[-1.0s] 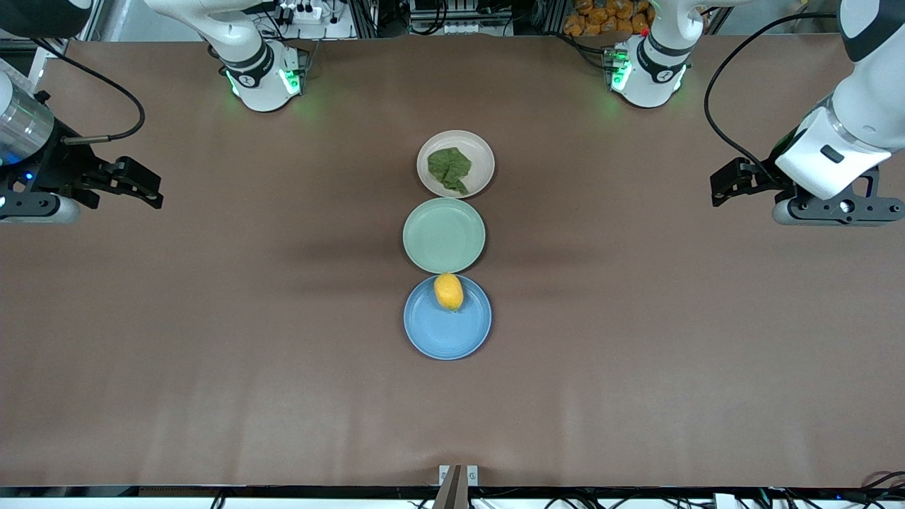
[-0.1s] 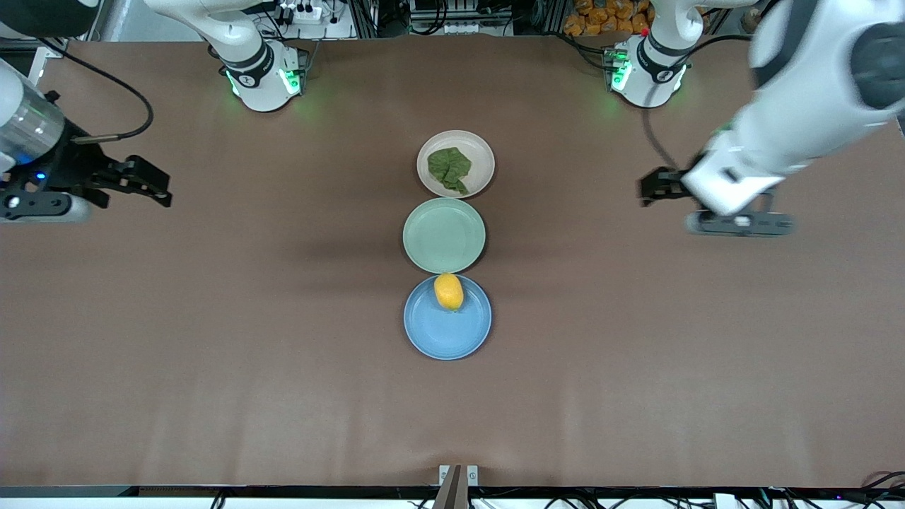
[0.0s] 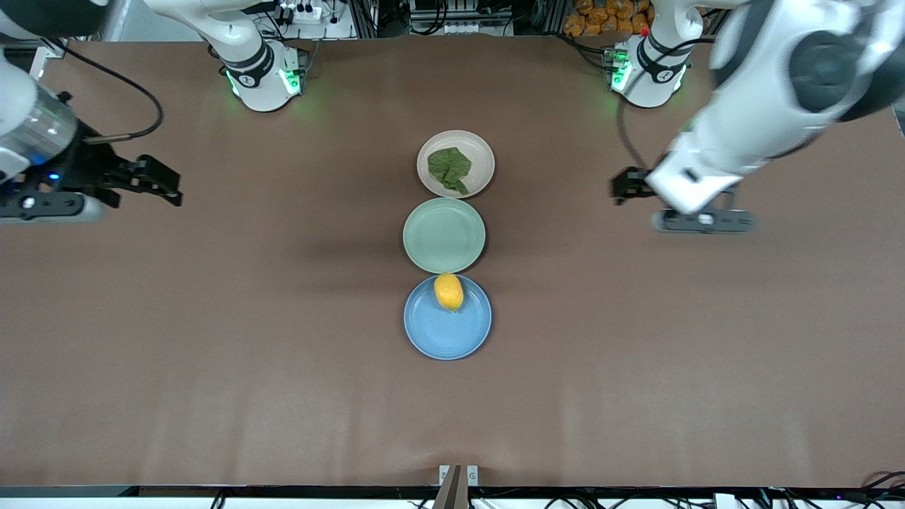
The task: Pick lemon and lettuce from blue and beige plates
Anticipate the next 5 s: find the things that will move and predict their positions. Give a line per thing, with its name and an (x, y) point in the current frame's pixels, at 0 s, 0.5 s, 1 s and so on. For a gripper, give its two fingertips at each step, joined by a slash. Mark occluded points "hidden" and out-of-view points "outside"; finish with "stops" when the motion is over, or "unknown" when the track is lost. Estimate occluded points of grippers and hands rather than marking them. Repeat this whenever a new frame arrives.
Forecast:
yellow lemon: (448, 291) (448, 291) (448, 291) (448, 291) (448, 291) (448, 291) (448, 292) (448, 294) (447, 297) (431, 304) (367, 301)
robot's left gripper: (618, 201)/(669, 202) (539, 188)/(584, 181) (490, 169)/(530, 159) (469, 166)/(503, 155) (461, 162)/(492, 152) (451, 173)/(479, 166) (448, 176)/(474, 170) (446, 174)/(471, 170) (442, 179)/(467, 174) stops
robot's right gripper: (122, 202)/(179, 201) (218, 189)/(269, 193) (307, 197)/(352, 207) (347, 250)/(387, 264) (396, 280)/(432, 292) (406, 286)/(444, 289) (423, 289)/(461, 290) (431, 292)/(462, 295) (433, 296)/(459, 299) (422, 304)/(449, 308) (349, 303)/(377, 309)

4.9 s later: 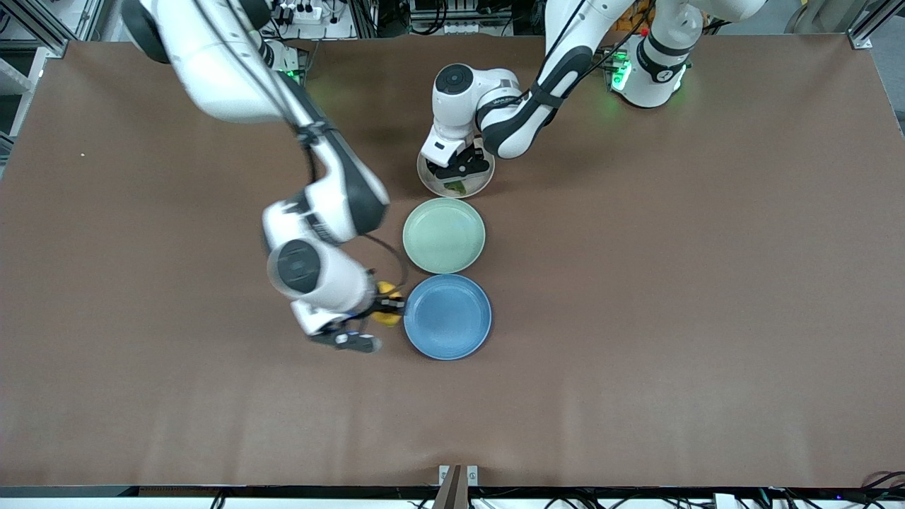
yellow lemon: (385, 303) (295, 292) (264, 281) (234, 270) (218, 265) stops
green lettuce leaf: (451, 173) (451, 173) (475, 189) (499, 206) (543, 228) (609, 255) (658, 280) (662, 289) stops
robot's left gripper: (444, 178)/(461, 175) (449, 179)/(453, 178) (451, 183)/(452, 183) (465, 194)/(466, 193) (553, 242)/(555, 242) (628, 274)/(629, 274) (662, 298)/(666, 298) (673, 317)/(707, 319) (719, 290)/(774, 290) (746, 248)/(805, 245) (754, 234)/(812, 229)
robot's right gripper: (367, 305)/(395, 310) (282, 297)/(310, 303) (222, 292)/(249, 296) (208, 271)/(233, 275) (195, 266)/(228, 272) (180, 264)/(218, 269) (99, 254)/(146, 256) (75, 229)/(130, 229) (76, 220)/(131, 219) (73, 222)/(129, 221) (88, 222)/(143, 223)

